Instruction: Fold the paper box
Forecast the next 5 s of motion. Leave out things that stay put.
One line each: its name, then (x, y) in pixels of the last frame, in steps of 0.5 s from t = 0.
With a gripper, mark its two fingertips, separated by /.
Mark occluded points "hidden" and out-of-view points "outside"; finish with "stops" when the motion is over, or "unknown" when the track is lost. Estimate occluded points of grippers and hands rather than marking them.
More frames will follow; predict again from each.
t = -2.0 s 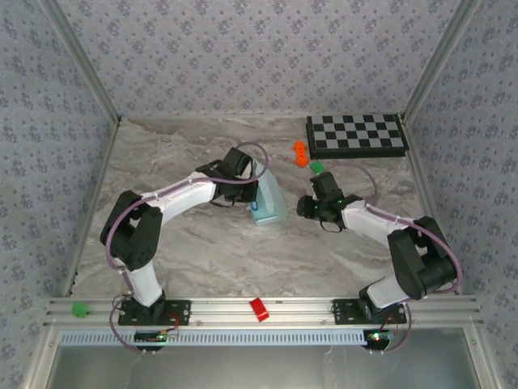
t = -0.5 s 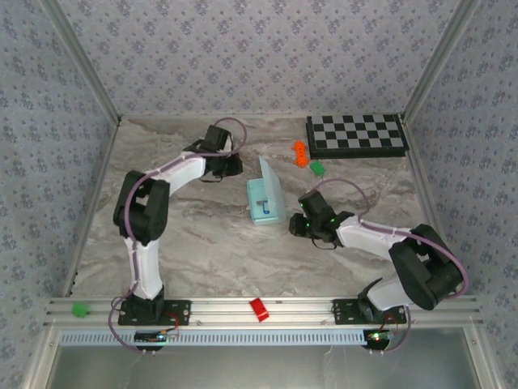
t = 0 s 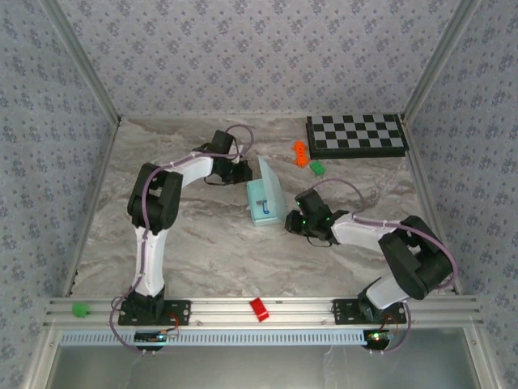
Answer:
robot's left gripper: (249, 179)/(251, 179) (238, 194)/(240, 193) (236, 209)/(240, 208) (214, 199)/(225, 197) (209, 196)/(221, 201) (213, 191)/(225, 201) (222, 188)/(232, 198) (226, 185)/(235, 192) (230, 184)/(235, 188) (232, 185)/(236, 188) (233, 182)/(237, 184)
robot's right gripper: (289, 223)/(294, 224) (293, 211)/(298, 212) (294, 195)/(300, 197) (306, 192)/(315, 193) (301, 197)/(311, 193) (290, 198)/(300, 191) (286, 195)/(295, 189) (285, 193)/(292, 189) (285, 191)/(289, 189) (284, 190)/(287, 188) (282, 185)/(285, 184)

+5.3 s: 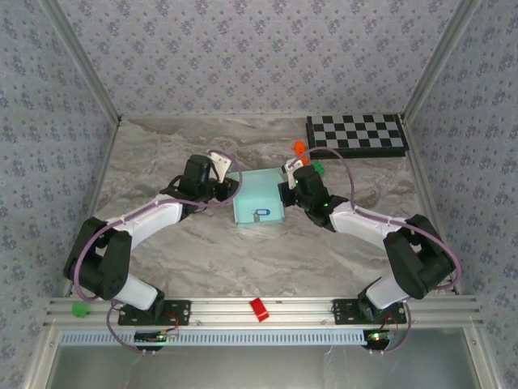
light teal paper box: (259, 197) (259, 198) (260, 198) (261, 194) (258, 190) (254, 185) (252, 185) (251, 187) (249, 189) (249, 192) (249, 196)
key with blue tag: (261, 213) (261, 212) (262, 213) (265, 214) (261, 203) (257, 191) (256, 189) (256, 188) (257, 188) (256, 190) (256, 192)
robot's left gripper: (231, 181)/(237, 183) (227, 185)/(235, 188) (231, 185)/(233, 186) (233, 183)/(233, 183) (231, 175)/(232, 175) (230, 169)/(230, 169) (229, 170)/(232, 171) (228, 174)/(230, 174) (227, 179)/(228, 179) (229, 183)/(231, 184) (228, 191)/(231, 192)
robot's right gripper: (282, 184)/(285, 183) (284, 186)/(287, 186) (284, 186)/(287, 186) (283, 183)/(285, 183) (280, 181)/(281, 181) (278, 176)/(279, 176) (275, 175)/(277, 175) (274, 177)/(276, 177) (272, 179)/(274, 179) (273, 185)/(276, 185) (273, 193)/(275, 193)

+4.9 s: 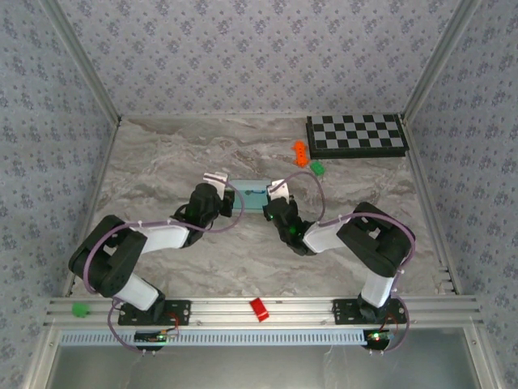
robot's left gripper: (228, 190)/(231, 191) (227, 197)/(231, 198) (225, 196)/(232, 198) (217, 199)/(230, 203) (186, 205)/(206, 206) (168, 182)/(189, 176) (207, 171)/(222, 168) (219, 183)/(230, 180) (222, 193)/(232, 190) (223, 201)/(233, 198) (227, 203)/(233, 201)
robot's right gripper: (273, 193)/(275, 192) (272, 198)/(275, 197) (271, 197)/(277, 196) (272, 204)/(284, 201) (290, 209)/(305, 206) (304, 182)/(318, 183) (278, 171)/(289, 172) (271, 182)/(281, 182) (270, 188)/(279, 189) (271, 197)/(280, 197) (267, 190)/(275, 190)

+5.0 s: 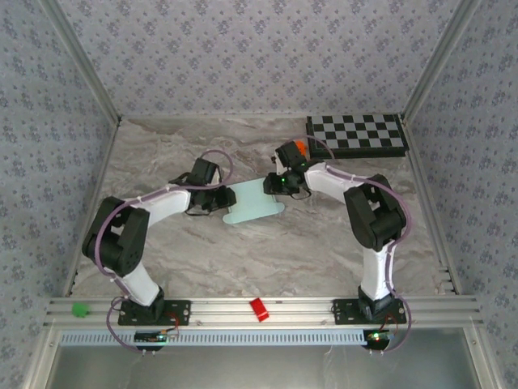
light teal paper box: (252, 201) (256, 199) (255, 200) (255, 200) (257, 202) (260, 203) (261, 203) (262, 201) (262, 196) (262, 193) (261, 191)
robot's left gripper: (227, 203)/(233, 201) (232, 213)/(241, 210) (218, 195)/(236, 194) (224, 189)/(241, 191) (231, 199)/(246, 199) (239, 201)/(253, 200) (235, 198)/(247, 196) (239, 198)/(246, 198) (242, 198)/(249, 196) (244, 199)/(252, 196) (239, 200)/(248, 197)
robot's right gripper: (267, 190)/(275, 190) (262, 180)/(270, 179) (277, 178)/(288, 177) (293, 202)/(305, 204) (290, 207)/(301, 209) (282, 207)/(293, 209) (274, 201)/(284, 205) (269, 200)/(277, 205) (268, 194)/(276, 198) (266, 188)/(275, 190) (255, 182)/(265, 184)

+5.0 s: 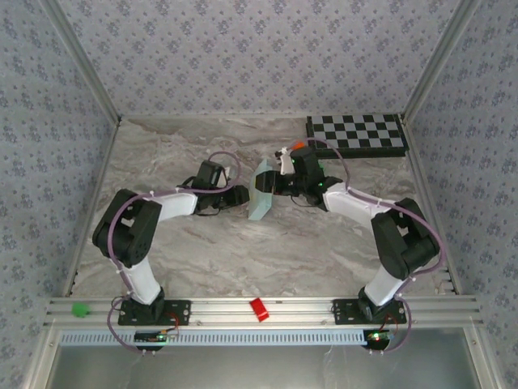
light teal paper box: (261, 191) (253, 191) (253, 191) (253, 191) (253, 191) (253, 191) (253, 190) stops
robot's left gripper: (238, 200)/(248, 197) (227, 197)/(238, 193) (225, 196)/(236, 193) (232, 193)/(243, 190) (231, 192)/(242, 190) (224, 186)/(237, 183) (224, 180)/(244, 179) (234, 175)/(255, 177) (240, 178)/(258, 183) (242, 182)/(254, 186) (251, 185)/(259, 193)
robot's right gripper: (255, 182)/(265, 184) (251, 177)/(260, 178) (260, 178)/(270, 180) (253, 185)/(263, 187) (254, 184)/(263, 187) (256, 175)/(268, 177) (273, 206)/(284, 208) (258, 210)/(268, 211) (262, 207)/(271, 209) (286, 204)/(296, 207) (296, 204)/(306, 207)

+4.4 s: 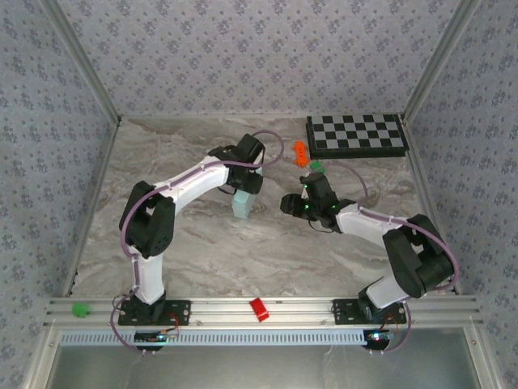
light teal paper box: (247, 192) (250, 194) (254, 195) stops
robot's left gripper: (242, 182)/(254, 186) (248, 184)/(257, 191) (256, 188)/(260, 199) (257, 189)/(259, 202) (259, 180)/(261, 199) (238, 159)/(252, 180) (198, 172)/(222, 177) (211, 187)/(228, 189) (219, 189)/(232, 191) (222, 190)/(232, 191) (224, 191)/(232, 192)
robot's right gripper: (284, 204)/(294, 207) (294, 204)/(304, 207) (299, 203)/(309, 207) (302, 205)/(312, 209) (303, 208)/(315, 211) (301, 190)/(314, 191) (289, 179)/(300, 177) (282, 179)/(293, 177) (279, 183)/(290, 181) stops

